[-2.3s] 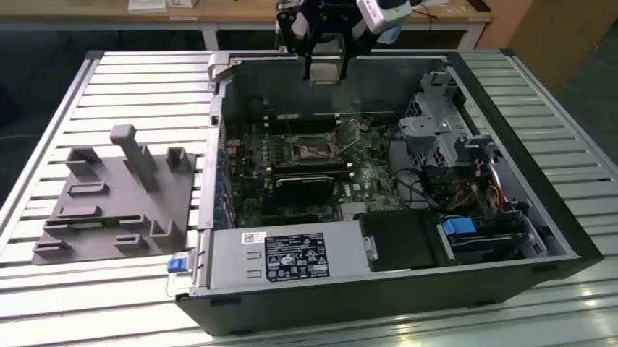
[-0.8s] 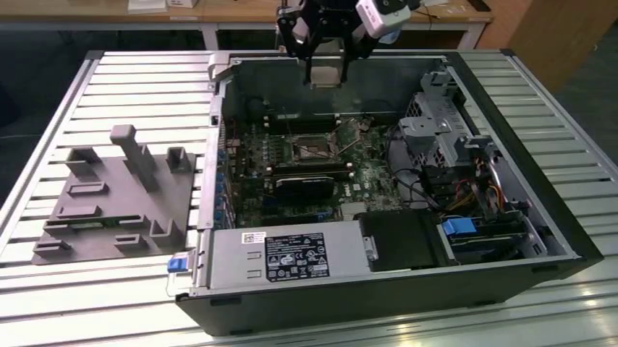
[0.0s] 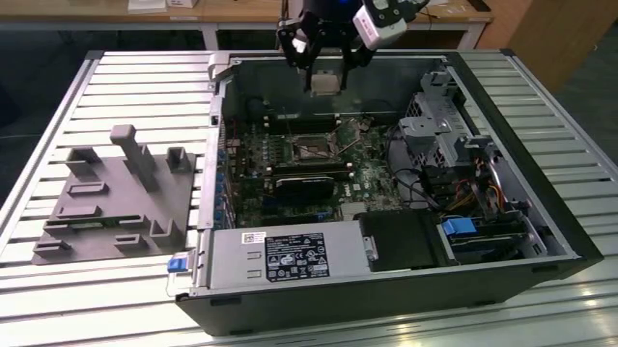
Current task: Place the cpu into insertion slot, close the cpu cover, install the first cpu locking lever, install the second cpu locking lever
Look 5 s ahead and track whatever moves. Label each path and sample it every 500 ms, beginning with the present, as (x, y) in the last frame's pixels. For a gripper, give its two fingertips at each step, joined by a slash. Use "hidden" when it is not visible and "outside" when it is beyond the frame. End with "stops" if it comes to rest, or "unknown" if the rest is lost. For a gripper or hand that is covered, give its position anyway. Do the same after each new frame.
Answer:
silver square CPU: (325, 85) (325, 90) (324, 94) (323, 99) (323, 103) (323, 106) (323, 108) (323, 110) stops
gripper: (340, 86)/(311, 87) (340, 91)/(311, 91) (339, 97)/(310, 97) (338, 101)/(310, 102) (337, 105)/(310, 105) (337, 107)/(310, 107) (338, 109)/(311, 108) (339, 112)/(311, 109) (339, 115)/(312, 110) stops

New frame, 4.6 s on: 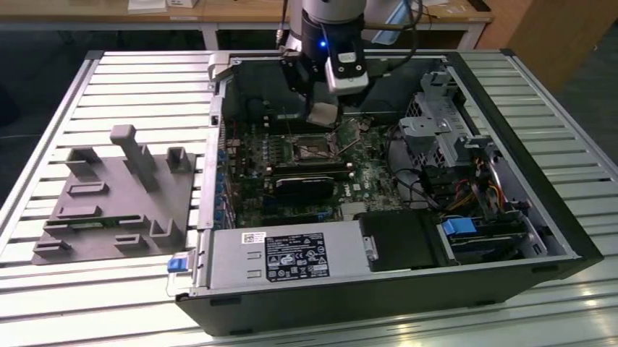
silver square CPU: (323, 114) (323, 115) (323, 116) (323, 118) (323, 120) (323, 122) (323, 124) (323, 126) (323, 128) stops
gripper: (339, 119)/(313, 112) (339, 120)/(314, 112) (340, 122)/(316, 112) (339, 124)/(317, 113) (339, 127)/(318, 114) (339, 130)/(319, 116) (338, 133)/(320, 118) (337, 135)/(321, 120) (336, 138)/(323, 121) (335, 140)/(324, 123) (334, 143)/(325, 125)

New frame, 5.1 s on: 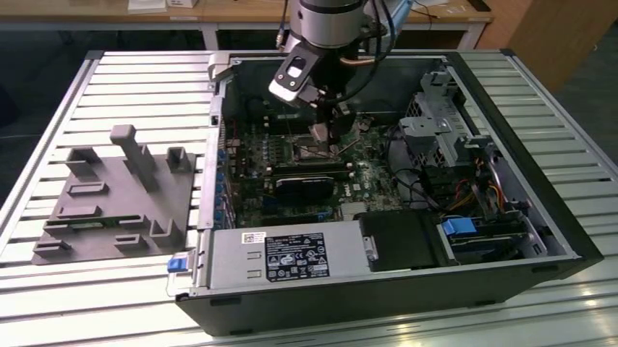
gripper: (334, 143)/(325, 125) (333, 146)/(326, 127) (331, 147)/(325, 129) (330, 148)/(324, 130) (329, 148)/(324, 130) (326, 148)/(322, 130) (324, 147)/(320, 129) (323, 147)/(319, 129) (322, 148)/(319, 131) stops

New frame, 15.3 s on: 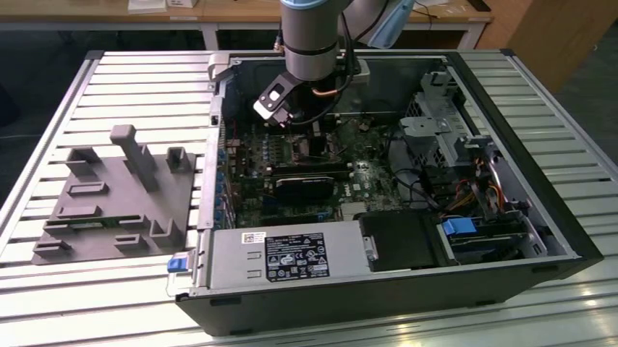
gripper: (316, 157)/(314, 141) (316, 157)/(314, 140) (316, 158)/(314, 139) (317, 156)/(314, 137) (317, 154)/(314, 135) (317, 154)/(314, 135) (317, 152)/(314, 138) (316, 148)/(315, 142) (316, 145)/(315, 145) stops

